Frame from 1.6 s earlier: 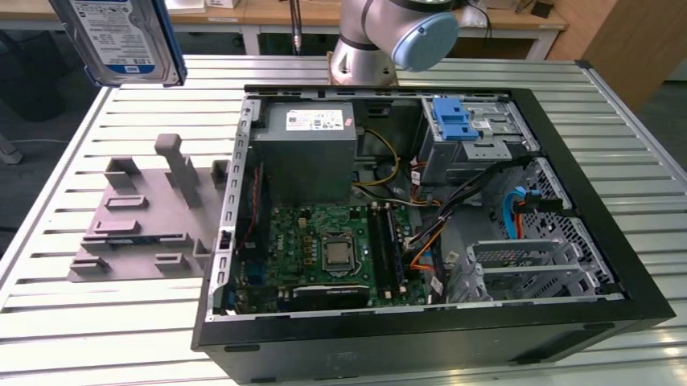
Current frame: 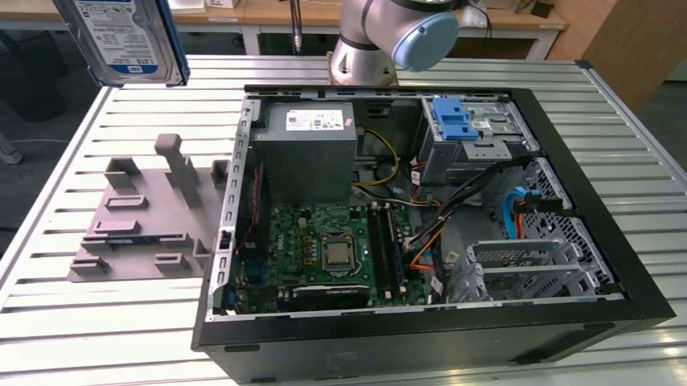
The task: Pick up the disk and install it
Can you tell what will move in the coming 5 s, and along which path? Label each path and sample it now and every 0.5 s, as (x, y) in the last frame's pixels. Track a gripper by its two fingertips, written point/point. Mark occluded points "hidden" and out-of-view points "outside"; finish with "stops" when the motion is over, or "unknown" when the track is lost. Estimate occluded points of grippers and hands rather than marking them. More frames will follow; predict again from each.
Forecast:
hard drive in blue caddy: (122, 31) (124, 31) (125, 31) (127, 31) (128, 31) (129, 31) (131, 31) (132, 31) (134, 31) stops

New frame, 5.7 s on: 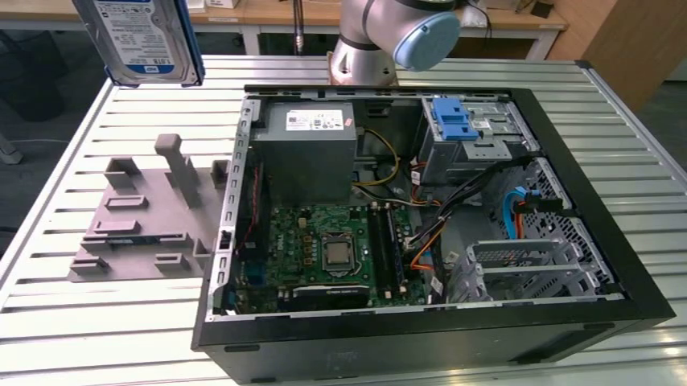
hard drive in blue caddy: (141, 31) (143, 31) (145, 31) (147, 31) (149, 31) (151, 31) (153, 31) (155, 31) (158, 31) stops
gripper: outside outside outside outside outside outside outside outside outside stops

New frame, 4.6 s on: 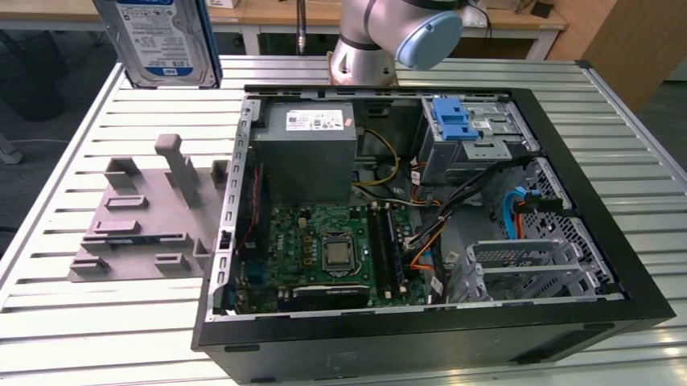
hard drive in blue caddy: (160, 32) (163, 34) (164, 35) (167, 38) (171, 40) (177, 40) (183, 41) (189, 41) (194, 42) stops
gripper: outside/(115, 0) outside/(118, 2) outside/(120, 4) outside/(122, 6) outside/(125, 9) outside/(129, 10) outside/(135, 10) outside/(138, 10) outside/(154, 11) stops

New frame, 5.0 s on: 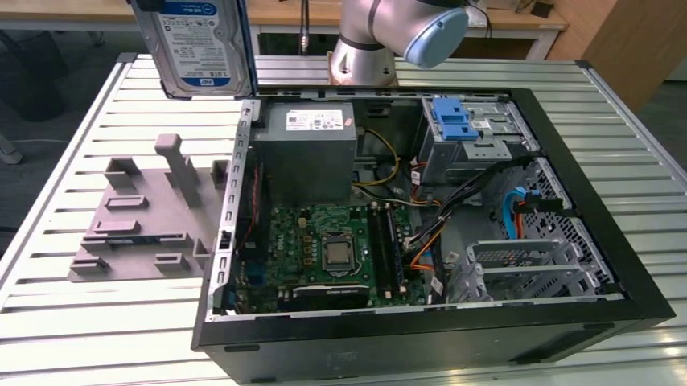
hard drive in blue caddy: (198, 42) (201, 42) (205, 42) (209, 42) (217, 43) (225, 44) (233, 45) (237, 45) (241, 45) (244, 45) (247, 45)
gripper: outside/(157, 11) outside/(160, 11) outside/(165, 11) outside/(172, 11) outside/(181, 12) (197, 2)/(192, 15) (205, 3)/(200, 16) (207, 3)/(203, 16) (211, 3)/(207, 16) (215, 4)/(211, 16) (218, 4)/(214, 16)

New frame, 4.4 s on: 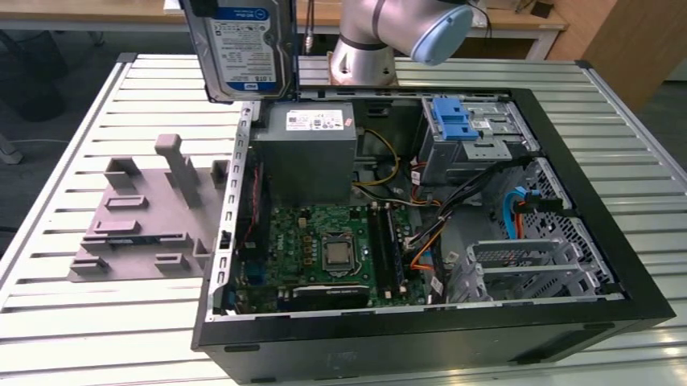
hard drive in blue caddy: (244, 45) (246, 45) (249, 45) (251, 45) (253, 45) (256, 45) (258, 45) (260, 45) (262, 45) (265, 45) (269, 45)
gripper: (214, 4)/(210, 16) (218, 4)/(213, 16) (220, 4)/(216, 16) (222, 4)/(218, 16) (224, 4)/(221, 16) (227, 4)/(223, 17) (229, 4)/(226, 17) (231, 4)/(228, 17) (233, 4)/(229, 17) (236, 4)/(233, 17) (241, 4)/(238, 17)

